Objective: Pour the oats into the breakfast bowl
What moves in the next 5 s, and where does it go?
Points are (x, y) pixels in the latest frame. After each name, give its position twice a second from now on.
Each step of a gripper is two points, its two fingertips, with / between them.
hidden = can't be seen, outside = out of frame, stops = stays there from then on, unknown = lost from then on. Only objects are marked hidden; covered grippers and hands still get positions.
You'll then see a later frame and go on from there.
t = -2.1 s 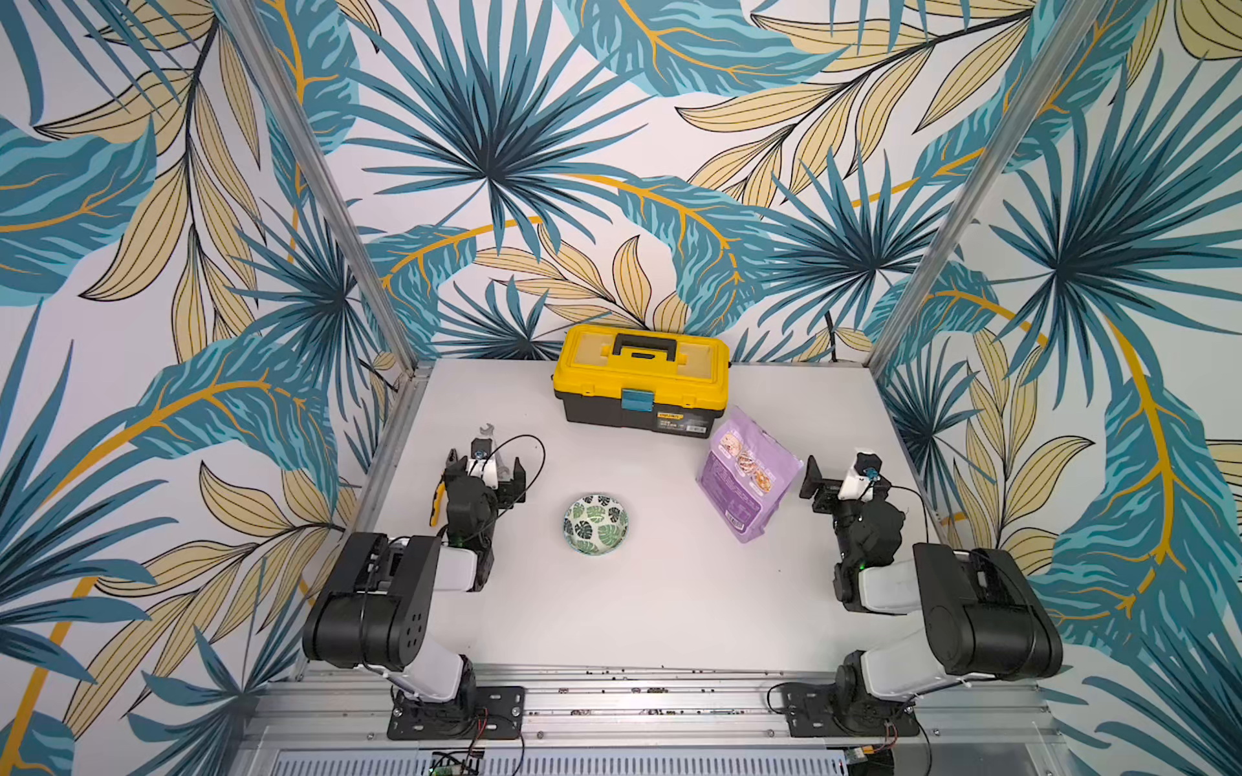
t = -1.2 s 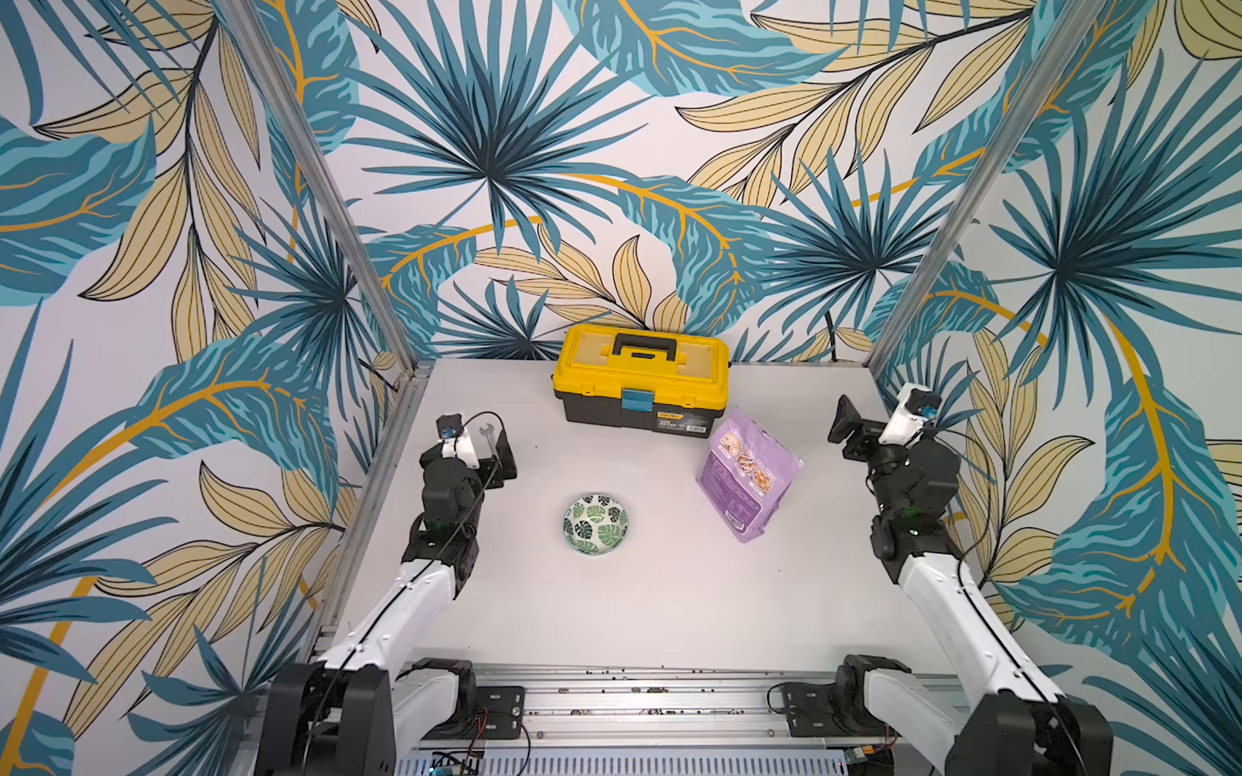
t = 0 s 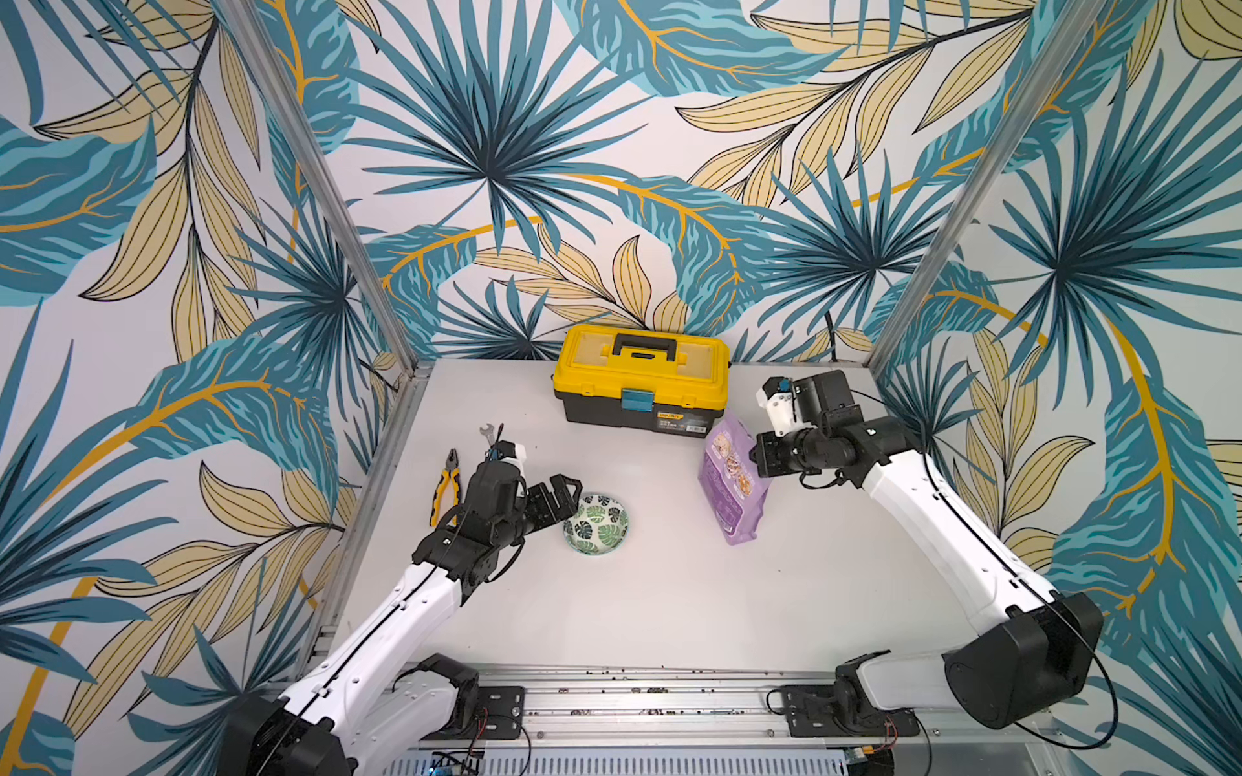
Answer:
purple oats bag: (734, 479) (709, 483) (684, 486) (679, 487) (679, 487) (681, 485) (671, 493) stops
robot's left gripper: (540, 502)/(581, 486) (576, 504)/(619, 492) (592, 503)/(637, 493) (589, 499)/(634, 489) (588, 499)/(634, 489) (588, 499)/(633, 489) (598, 494)/(639, 478) (614, 481)/(646, 464) stops
robot's right gripper: (751, 456)/(753, 455) (702, 463)/(704, 463) (682, 438)/(704, 435) (699, 429)/(717, 428) (696, 440)/(706, 439) (698, 444)/(702, 444) (681, 456)/(682, 456) stops

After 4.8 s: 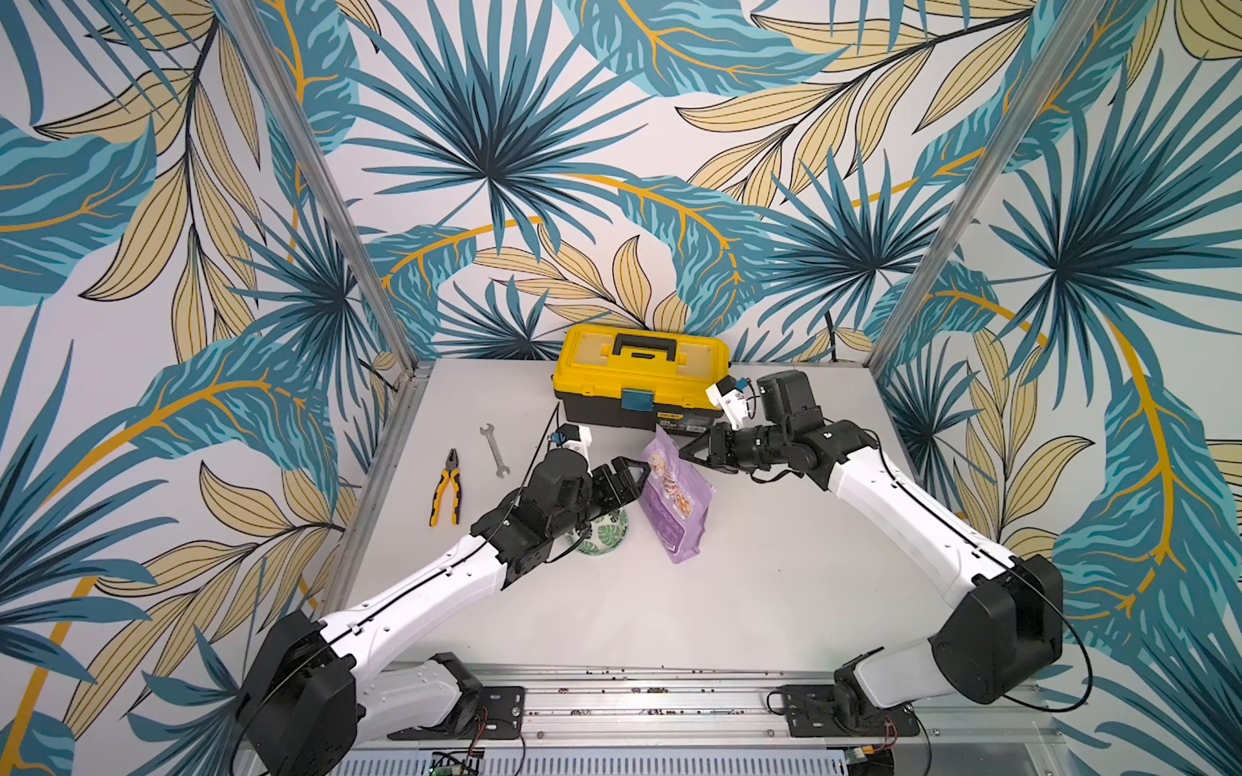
robot's left gripper: (618, 484)/(649, 468) (621, 484)/(651, 468) (650, 475)/(675, 457) (659, 463)/(677, 449) (667, 456)/(676, 449) (668, 459)/(679, 450) (670, 460)/(680, 452) (676, 461)/(682, 456) (678, 459)/(678, 459) (661, 463)/(662, 463) (648, 459)/(649, 458)
robot's right gripper: (680, 454)/(685, 456) (681, 455)/(682, 456) (677, 458)/(678, 458) (678, 458)/(678, 458) (679, 458)/(680, 459) (681, 458)/(682, 458) (683, 457)/(684, 457) (684, 457)/(685, 457) (687, 457)/(688, 457) (713, 451)/(715, 450) (721, 447)/(722, 447)

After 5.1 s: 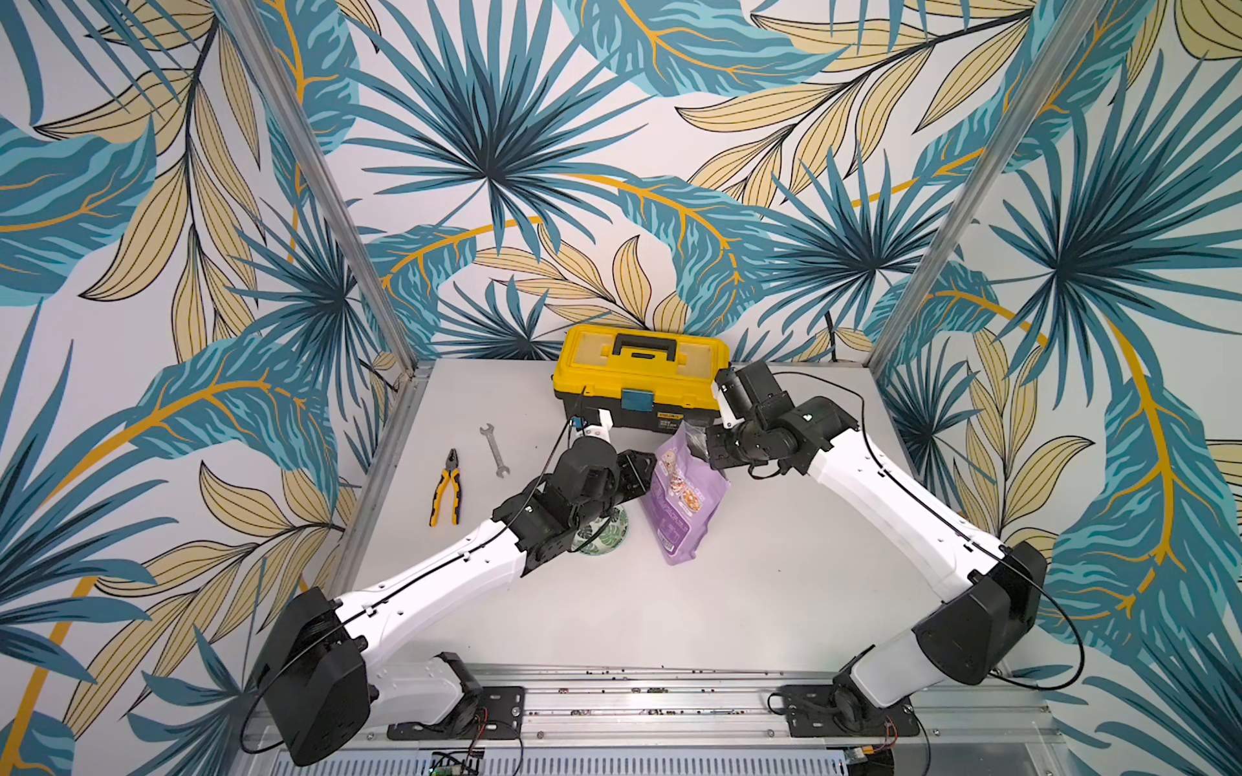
robot's left gripper: (646, 461)/(654, 458) (668, 448)/(692, 439) (678, 456)/(686, 454) (681, 458)/(682, 458) (659, 469)/(660, 470) (633, 470)/(644, 472) (632, 463)/(671, 467) (653, 467)/(669, 469) (652, 472)/(661, 473) (647, 467)/(679, 469) (667, 469)/(678, 470)

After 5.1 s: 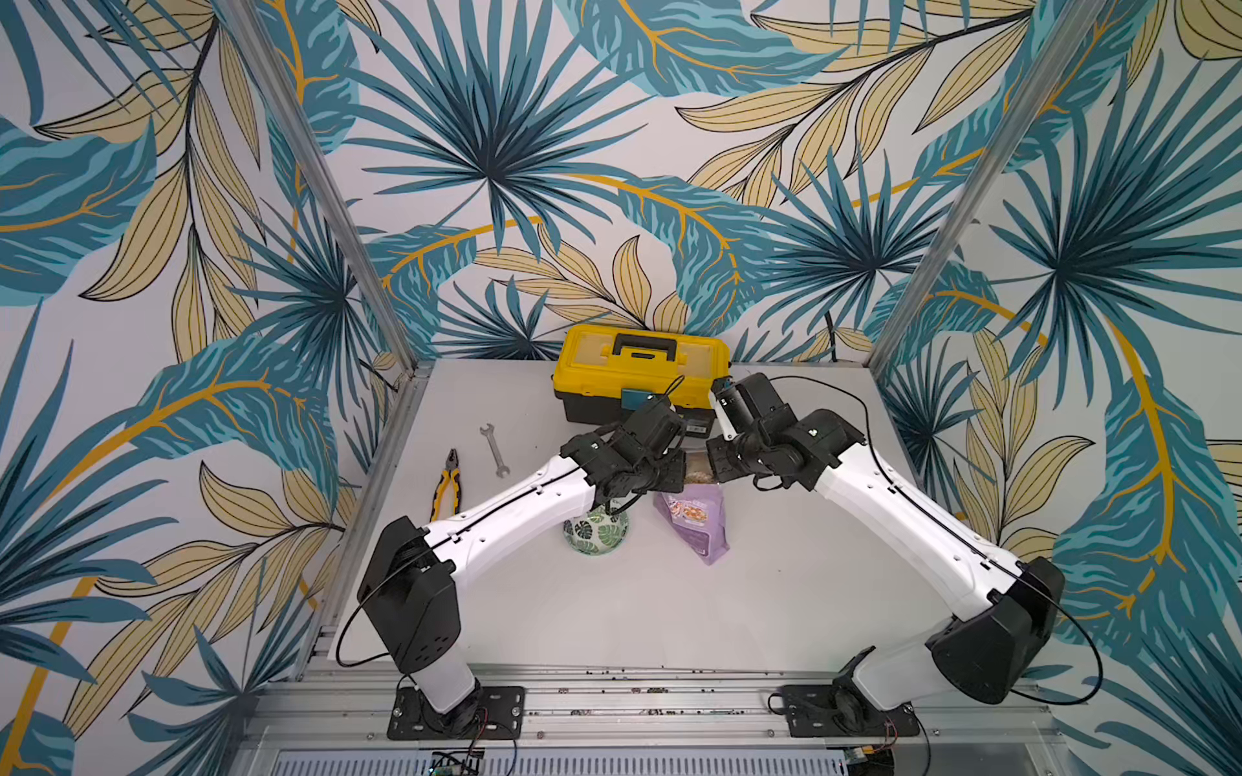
purple oats bag: (693, 504) (685, 508) (679, 512) (677, 512) (677, 512) (675, 512) (672, 510) (679, 502) (681, 487) (674, 486) (668, 485)
robot's left gripper: (671, 469)/(675, 469) (664, 475)/(665, 475) (658, 480)/(660, 480) (657, 481)/(659, 481) (659, 483)/(661, 483) (661, 481)/(662, 481) (657, 479)/(658, 479) (636, 479)/(657, 482) (551, 487)/(589, 478) (510, 530)/(549, 501) (490, 543)/(528, 510)
robot's right gripper: (722, 454)/(723, 453) (708, 453)/(723, 449) (711, 499)/(750, 478) (682, 548)/(714, 512) (676, 548)/(708, 513) (673, 534)/(692, 514) (678, 526)/(688, 514) (686, 523)/(697, 510) (693, 506)/(705, 493) (701, 501)/(710, 486) (687, 492)/(690, 476)

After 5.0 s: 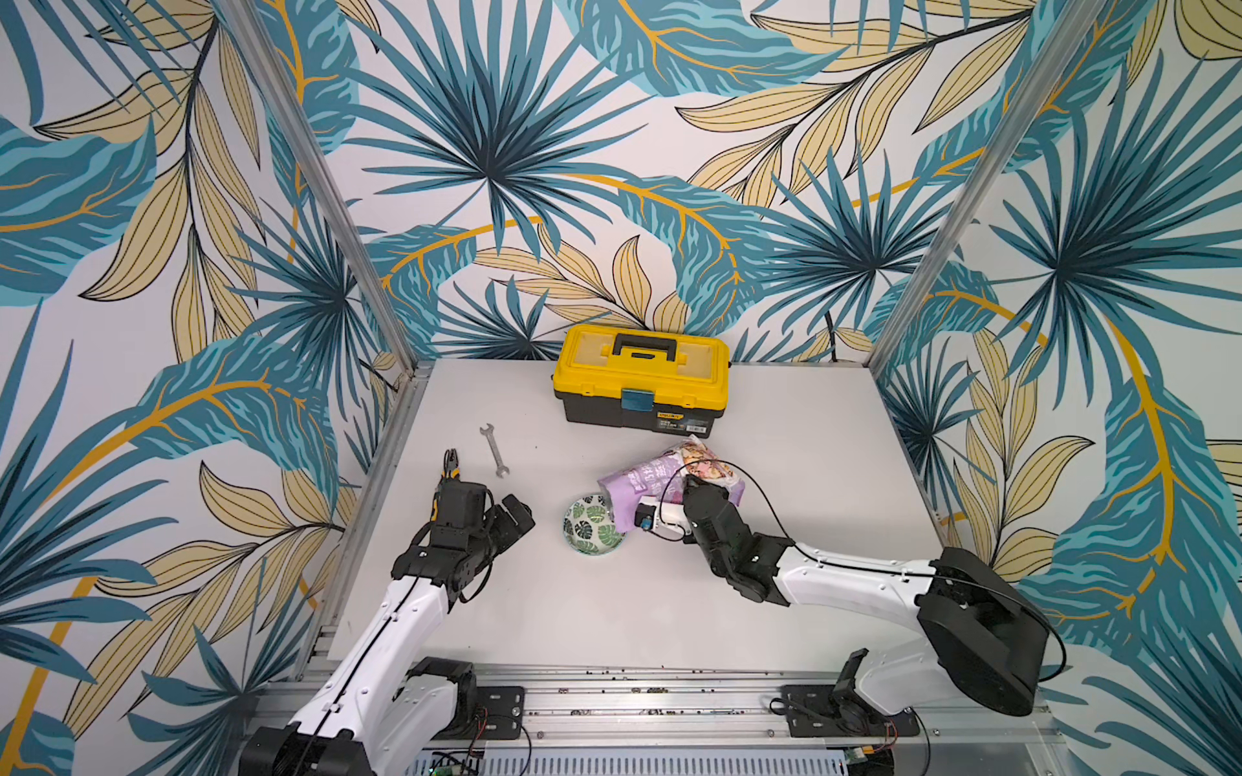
purple oats bag: (668, 485) (651, 485) stops
robot's right gripper: (687, 492)/(690, 476) (673, 484)/(671, 471) (667, 482)/(662, 472) (665, 477)/(658, 469) (665, 473)/(659, 466) (665, 479)/(658, 472) (664, 477)/(657, 471) (664, 477)/(657, 471) (661, 483)/(654, 476) (664, 475)/(658, 468) (668, 475)/(662, 468)

